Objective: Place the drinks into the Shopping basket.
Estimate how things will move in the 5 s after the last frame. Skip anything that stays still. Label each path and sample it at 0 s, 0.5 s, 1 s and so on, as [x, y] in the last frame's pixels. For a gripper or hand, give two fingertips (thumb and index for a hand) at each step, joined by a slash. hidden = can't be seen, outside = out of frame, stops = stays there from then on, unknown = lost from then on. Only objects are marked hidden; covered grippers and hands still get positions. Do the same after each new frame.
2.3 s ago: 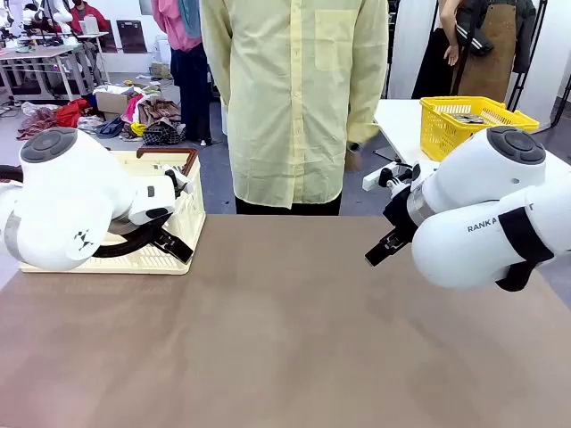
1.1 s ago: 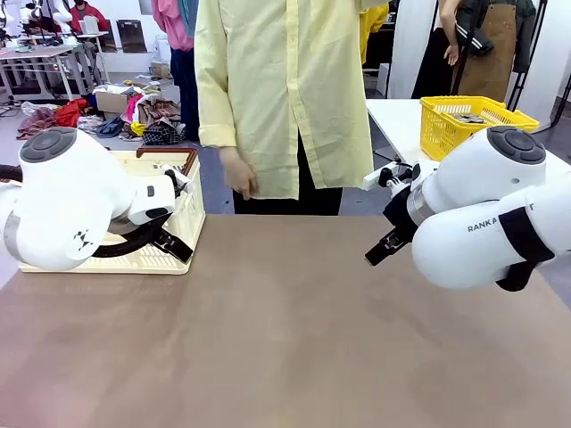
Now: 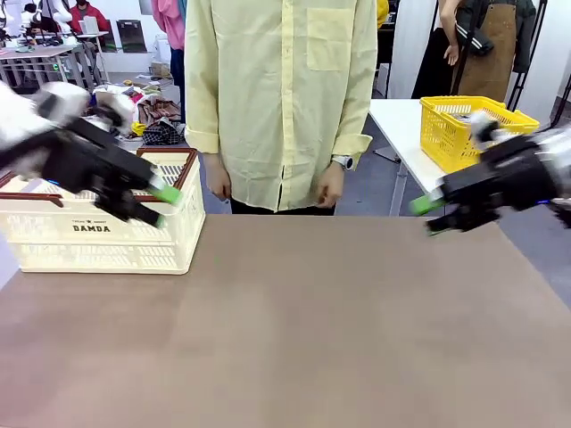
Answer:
green and white drink can: [455, 130] [455, 130] [455, 130] [455, 130] [455, 130] [465, 84] [452, 98] [314, 252] [261, 303] [255, 309] [255, 309]
hand on the left: [229, 195]/[224, 201] [231, 197]/[226, 202] [235, 200]/[229, 206] [273, 207]/[267, 212] [291, 210]/[287, 216] [281, 210]/[275, 217] [260, 210]/[252, 217] [225, 187]/[220, 191] [221, 182]/[218, 186] [237, 195]/[232, 201] [254, 198]/[249, 203]
hand on the right: [318, 200]/[324, 206] [326, 201]/[332, 207] [336, 198]/[342, 204] [387, 133]/[394, 136] [439, 104]/[451, 107] [462, 66]/[481, 64] [454, 80]/[478, 80] [304, 235]/[330, 250] [251, 272]/[270, 299] [337, 211]/[345, 221] [371, 205]/[376, 210]
robot's left gripper: [184, 211]/[169, 228] [13, 155]/[28, 200] outside/[14, 210] stops
robot's right gripper: [419, 236]/[405, 216] [569, 213]/outside outside stops

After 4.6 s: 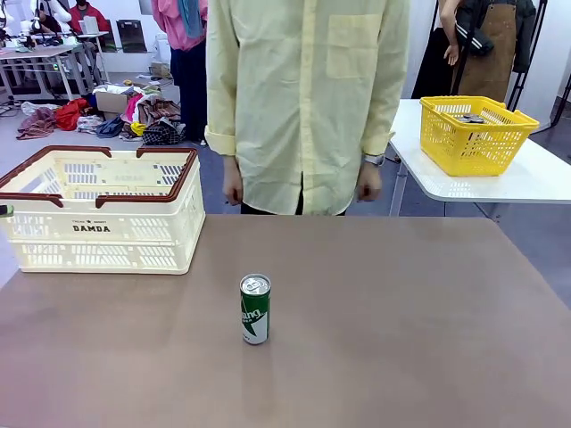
blue Pocari Sweat can: [464, 131] [464, 131] [464, 131] [464, 131] [465, 126] [451, 143] [410, 187] [364, 234] [342, 261] [330, 284] [331, 284]
hand on the left: [241, 199]/[236, 204] [258, 198]/[252, 203] [262, 206]/[255, 211] [269, 209]/[262, 214] [266, 202]/[260, 209] outside outside outside outside [219, 193]/[214, 198] [227, 202]/[220, 207]
hand on the right: [360, 195]/[365, 201] [374, 207]/[379, 212] [388, 173]/[395, 178] [458, 111]/[477, 114] [458, 115]/[476, 113] [442, 130]/[466, 132] [401, 171]/[428, 177] [360, 205]/[376, 227] [336, 233]/[349, 257] [321, 255]/[332, 283] [363, 193]/[375, 201]
robot's left gripper: outside/[13, 209] outside/[13, 209] [45, 150]/[52, 196] [254, 238]/[210, 267] [269, 246]/[224, 270] [267, 277]/[216, 290] [276, 292]/[221, 295] [271, 274]/[220, 273] [136, 236]/[91, 256] [94, 241]/[59, 264] [219, 282]/[174, 285]

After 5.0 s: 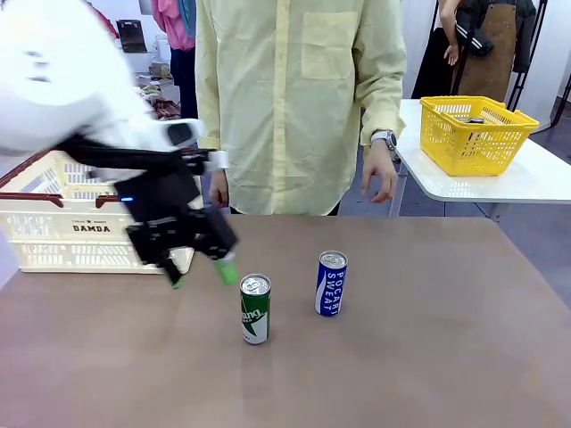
green and white drink can: [255, 309] [255, 309] [255, 309] [255, 309] [255, 309] [255, 309] [257, 311] [258, 311] [250, 261] [237, 228] [229, 211]
hand on the right: [363, 193]/[375, 201] [352, 198]/[357, 203] [350, 199]/[354, 204] [348, 200]/[351, 206] [345, 201]/[348, 207] [342, 201]/[344, 207] [336, 203]/[339, 210] [338, 206]/[341, 212] [335, 209]/[341, 215] stops
robot's left gripper: [219, 282]/[174, 285] [287, 278]/[236, 278] [288, 278]/[239, 278] [272, 285]/[225, 284] [277, 305]/[230, 303] [284, 312]/[237, 307] [276, 318]/[242, 314] [274, 318]/[245, 315] [271, 270]/[240, 269] [250, 225]/[218, 225] [254, 226]/[222, 226]

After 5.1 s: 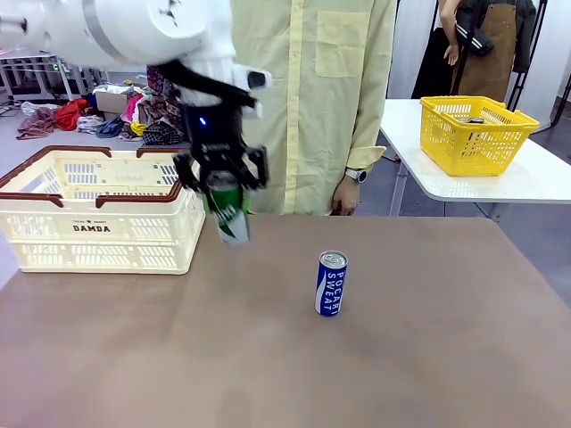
green and white drink can: [228, 208] [119, 131] [100, 115] [102, 109] [115, 143] [122, 174] [127, 190] [131, 203] [135, 209] [139, 213] [139, 213]
robot's left gripper: [247, 215]/[215, 214] [120, 121]/[90, 122] [105, 110]/[76, 115] [114, 109]/[87, 113] [130, 141]/[108, 144] [133, 174]/[111, 177] [137, 202]/[115, 202] [142, 207]/[121, 206] [145, 202]/[120, 201] [145, 198]/[111, 197] [142, 152]/[109, 155]

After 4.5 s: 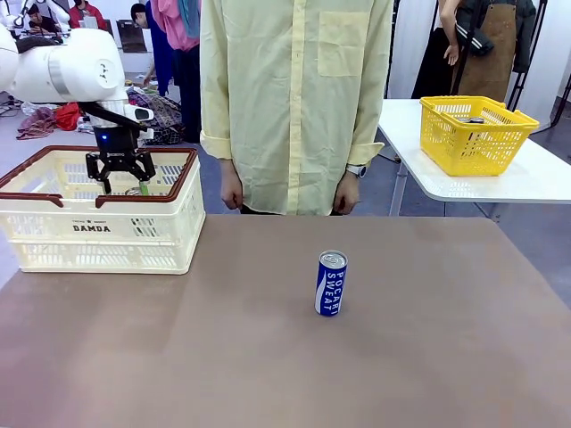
green soda can: [459, 135] [459, 135] [459, 135] [459, 135] [459, 135] [459, 135] [459, 135] [459, 135] [459, 135] [459, 135] [457, 118]
hand on the left: [241, 204]/[235, 210] [241, 205]/[235, 211] [241, 207]/[235, 212] [241, 208]/[235, 213] [241, 208]/[235, 213] [240, 208]/[234, 213] [242, 208]/[236, 214] [251, 209]/[245, 215] [283, 210]/[276, 218] outside outside
hand on the right: [335, 208]/[341, 214] [338, 208]/[343, 214] [340, 209]/[346, 215] [342, 210]/[348, 215] [338, 210]/[345, 216] [338, 210]/[344, 215] [339, 208]/[345, 213] [343, 201]/[348, 206] [371, 168]/[375, 173] [452, 104]/[467, 109] [451, 101]/[463, 111]
robot's left gripper: [145, 198]/[111, 197] [142, 152]/[109, 155] [107, 43]/[91, 81] outside/[3, 152] outside/[4, 184] outside/[3, 181] outside/[3, 181] outside/[3, 181] [187, 137]/[161, 179] [366, 216]/[311, 236] [356, 203]/[301, 226]

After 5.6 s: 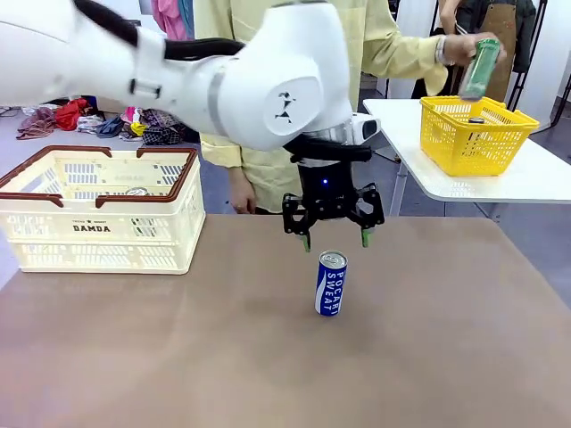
green soda can: [479, 70] [349, 172] [269, 256] [256, 300] stops
hand on the left: [253, 210]/[246, 214] [232, 200]/[226, 205] [221, 193]/[219, 198] outside [226, 182]/[223, 186] [247, 195]/[241, 201] [247, 199]/[241, 204] [238, 196]/[233, 202] stops
hand on the right: [471, 53]/[500, 51] [341, 165]/[339, 193] [255, 254]/[280, 272] [241, 292]/[269, 310] [286, 230]/[308, 245] [373, 201]/[378, 207] [353, 204]/[358, 209] [364, 202]/[368, 208] outside outside outside
robot's left gripper: [365, 246]/[312, 249] [339, 185]/[292, 202] [105, 53]/[93, 126] outside [67, 114]/[57, 185] [325, 174]/[269, 204] [351, 251]/[303, 257] [349, 255]/[304, 261] [354, 258]/[308, 262] [354, 272]/[309, 272] [361, 283]/[316, 284]

